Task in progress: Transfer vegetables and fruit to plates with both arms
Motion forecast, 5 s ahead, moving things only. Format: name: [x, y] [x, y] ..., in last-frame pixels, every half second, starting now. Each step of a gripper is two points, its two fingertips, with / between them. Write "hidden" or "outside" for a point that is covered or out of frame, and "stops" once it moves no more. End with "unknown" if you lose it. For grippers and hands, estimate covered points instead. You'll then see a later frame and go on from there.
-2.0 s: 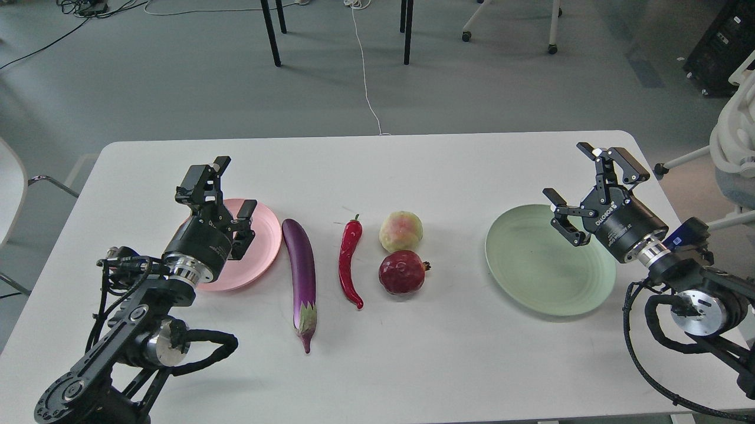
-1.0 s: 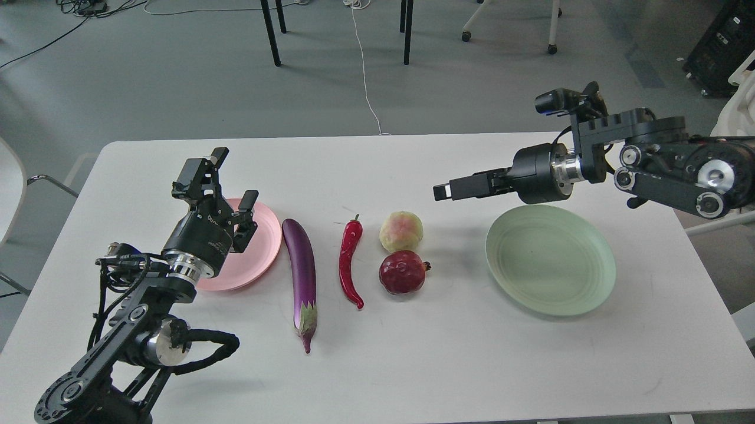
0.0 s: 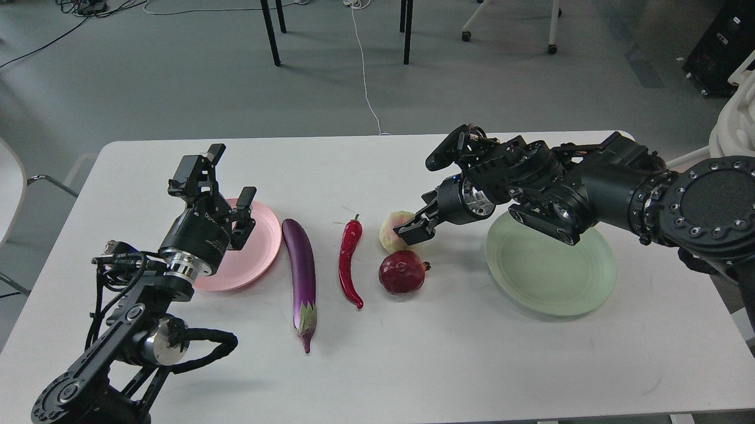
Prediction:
yellow-pink peach: [401, 232] [401, 232] [400, 229] [483, 191] [542, 207] [558, 223] [565, 230] [565, 230] hidden [565, 230] [565, 230]
dark red pomegranate: [402, 272] [402, 272] [402, 272] [402, 272] [402, 272] [402, 272] [402, 272] [402, 272] [403, 272] [411, 260] [499, 226]
robot's right gripper: [398, 233]/[424, 205] [395, 242]/[419, 217] [396, 234]/[407, 222] [488, 196]/[500, 183] [558, 233]/[575, 217] [540, 230]/[568, 202] [436, 233]/[462, 206] [383, 277]/[405, 243] [384, 288]/[404, 255] [398, 267]/[406, 254] [501, 232]/[512, 219]

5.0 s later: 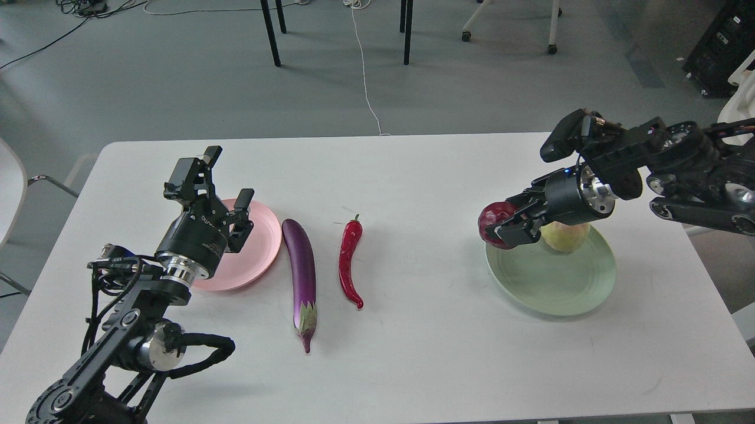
dark red pomegranate: [503, 225] [547, 267] [548, 279] stops
purple eggplant: [302, 280] [302, 280] [302, 280] [302, 280] [302, 280] [302, 280] [298, 279] [293, 277] [289, 273] [298, 273] [274, 253]
robot's left gripper: [222, 148]/[254, 187] [222, 148]/[254, 187] [205, 119]/[236, 160] [366, 193]/[332, 187] [317, 236]/[272, 226] [349, 277]/[306, 277] [342, 277]/[299, 277] [335, 281]/[291, 280] [325, 280]/[283, 278] [309, 278]/[297, 277] [315, 257]/[309, 257]
robot's right gripper: [505, 234]/[515, 221] [533, 273]/[559, 247] [493, 172]/[520, 181] [579, 102]/[548, 149] [597, 112]/[563, 159] [593, 114]/[560, 160] [593, 114]/[560, 160] [594, 116]/[560, 163] [593, 120]/[560, 165] stops

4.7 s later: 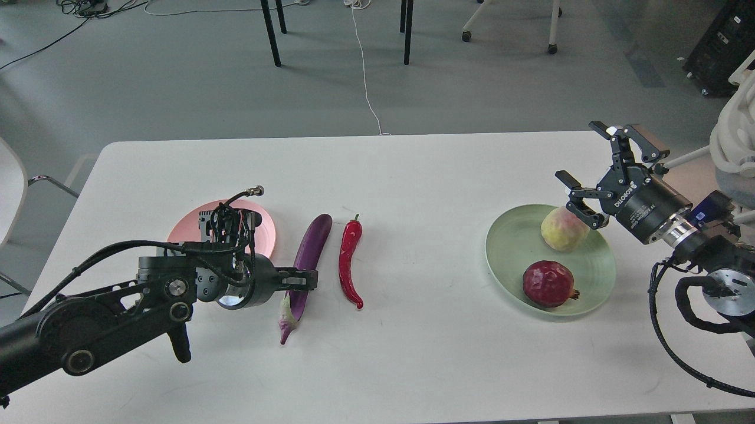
purple eggplant: [303, 274] [261, 244] [222, 225] [205, 248] [226, 250] stops
red chili pepper: [348, 259] [348, 259] [348, 259] [348, 259] [348, 259] [348, 259] [348, 259] [348, 259] [348, 258] [332, 244] [237, 193]
robot's left gripper: [307, 277]/[300, 277] [319, 229]/[312, 228] [210, 232]/[201, 232] [216, 248]/[168, 248] [215, 239]/[167, 240] [310, 186]/[266, 183] [377, 222]/[333, 211] [364, 257]/[323, 242] [355, 256]/[350, 254] [354, 249]/[351, 247] [235, 184]/[230, 183]
robot's right gripper: [593, 123]/[560, 168] [593, 124]/[560, 170] [593, 125]/[560, 170] [593, 127]/[561, 172] [593, 127]/[560, 173] [593, 131]/[561, 176] [604, 130]/[572, 175] [606, 132]/[573, 177] [607, 130]/[574, 176] [607, 131]/[574, 176] [601, 134]/[569, 179]

